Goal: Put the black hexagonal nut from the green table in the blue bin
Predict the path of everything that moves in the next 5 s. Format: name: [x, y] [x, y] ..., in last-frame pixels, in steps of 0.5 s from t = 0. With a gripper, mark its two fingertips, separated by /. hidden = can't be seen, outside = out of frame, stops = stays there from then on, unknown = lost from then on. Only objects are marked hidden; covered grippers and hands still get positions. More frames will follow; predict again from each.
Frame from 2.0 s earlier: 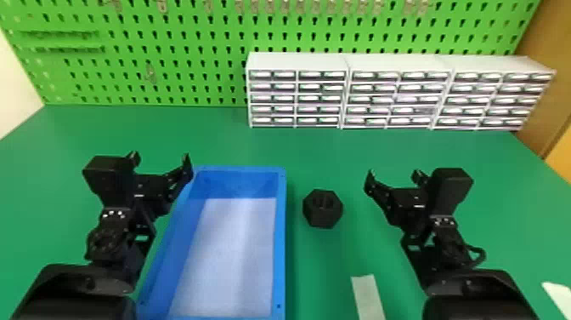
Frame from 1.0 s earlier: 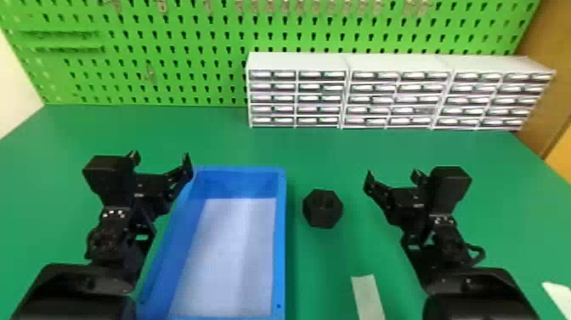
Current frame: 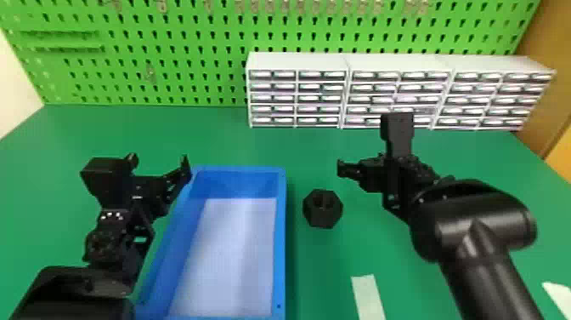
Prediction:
black hexagonal nut: [323, 208] [323, 208] [323, 208] [323, 208] [323, 208] [323, 209] [324, 210] [327, 208] [327, 204] [329, 181] [330, 158]
robot's right gripper: [341, 162]/[378, 156] [337, 165]/[370, 156] [334, 176]/[365, 163] [329, 187]/[359, 171] [328, 198]/[356, 182] [327, 199]/[356, 185] [325, 205]/[351, 193] [331, 204]/[341, 199] [328, 202]/[337, 198] [332, 176]/[339, 173] [343, 153]/[350, 151]

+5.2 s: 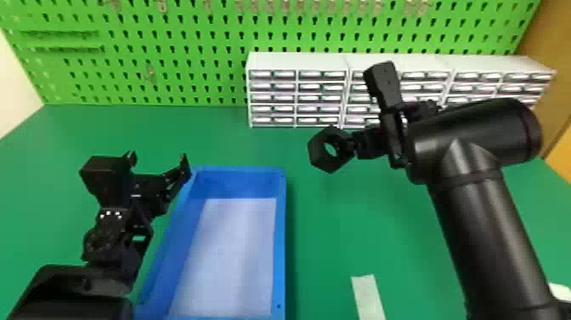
black hexagonal nut: [330, 149] [291, 147] [261, 181] [231, 216] [223, 236] [229, 245] stops
robot's left gripper: [136, 151]/[183, 154] [133, 145]/[182, 148] [111, 138]/[163, 141] [111, 132]/[163, 134] [111, 127]/[164, 129] [115, 128]/[167, 131] [116, 129]/[168, 131] [114, 130]/[166, 133] stops
robot's right gripper: [338, 145]/[346, 142] [295, 141]/[303, 137] [249, 167]/[256, 161] [223, 208]/[230, 201] [226, 232]/[232, 224] [233, 232]/[238, 224] [236, 235]/[242, 227] [236, 244]/[250, 221] [237, 223]/[257, 195] [261, 164]/[286, 142] [316, 128]/[344, 113]

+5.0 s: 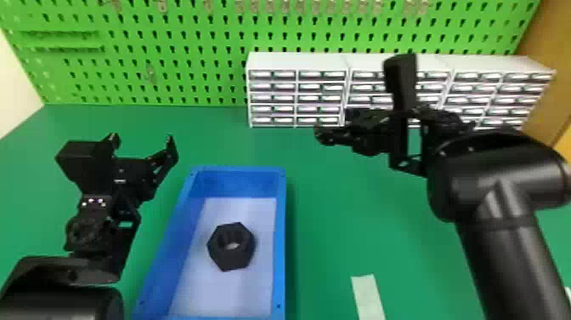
robot's left gripper: [117, 133]/[169, 135] [117, 132]/[169, 134] [120, 133]/[171, 135] [122, 136]/[173, 139] [125, 138]/[175, 141] [125, 142]/[175, 144] stops
robot's right gripper: [316, 128]/[344, 113] [359, 126]/[391, 118] [369, 144]/[403, 141] [381, 149]/[417, 149] [380, 154]/[417, 154] [378, 158]/[415, 157] stops

